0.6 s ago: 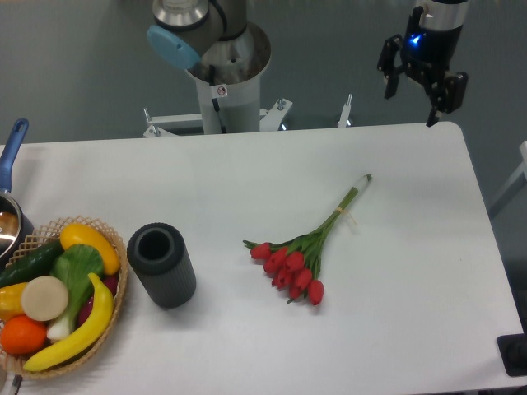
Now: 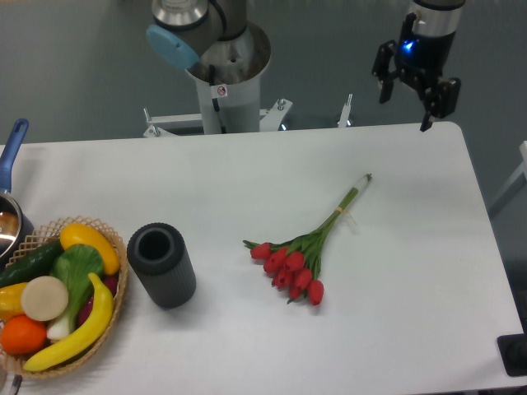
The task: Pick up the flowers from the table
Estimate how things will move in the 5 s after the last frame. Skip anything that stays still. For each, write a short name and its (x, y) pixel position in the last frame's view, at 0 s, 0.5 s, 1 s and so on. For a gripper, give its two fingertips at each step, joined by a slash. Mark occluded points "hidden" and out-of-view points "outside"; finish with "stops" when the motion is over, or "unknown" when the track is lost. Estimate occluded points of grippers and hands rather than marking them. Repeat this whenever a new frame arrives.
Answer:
bouquet of red tulips: (306, 245) (306, 245) (306, 245) (306, 245) (306, 245) (306, 245) (306, 245) (306, 245) (306, 245) (312, 249) (318, 253)
gripper: (425, 128)/(387, 103) (398, 143)/(356, 121) (377, 176)/(336, 157) (369, 202)/(331, 180) (362, 228)/(327, 204) (354, 232)/(320, 208) (351, 230)/(318, 206) (343, 233)/(314, 209) (338, 230)/(322, 218) (334, 228)/(326, 221) (339, 229)/(332, 224)

